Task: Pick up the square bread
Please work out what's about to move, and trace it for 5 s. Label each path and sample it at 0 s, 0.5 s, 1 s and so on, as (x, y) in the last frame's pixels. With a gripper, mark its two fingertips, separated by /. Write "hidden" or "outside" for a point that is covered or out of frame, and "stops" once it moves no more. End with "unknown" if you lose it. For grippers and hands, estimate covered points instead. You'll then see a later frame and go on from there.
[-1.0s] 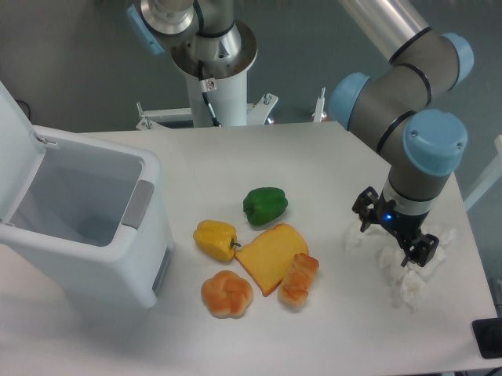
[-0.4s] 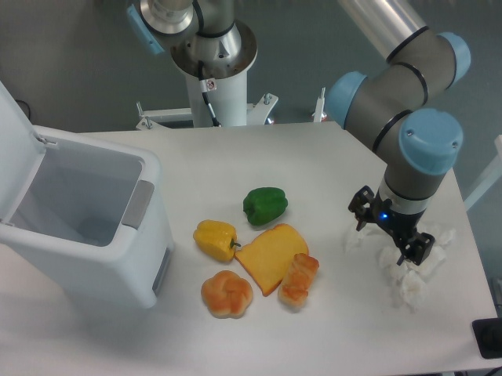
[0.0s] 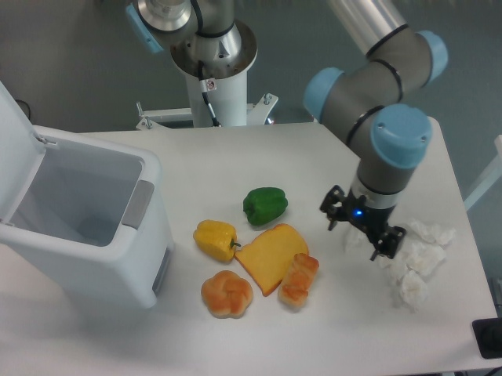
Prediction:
small oblong golden bread: (299, 280) (299, 280) (299, 280) (299, 280) (299, 280) (300, 280) (300, 280) (309, 280) (329, 280) (347, 279) (360, 271)
gripper: (373, 256)/(334, 228) (345, 254)/(305, 230) (317, 259)/(279, 239) (334, 277)/(294, 259) (330, 280)/(291, 262) (320, 279)/(287, 262) (308, 274)/(295, 268) (317, 272)/(304, 266) (339, 276)/(326, 269) (360, 271)/(350, 266) (374, 259)/(368, 255)

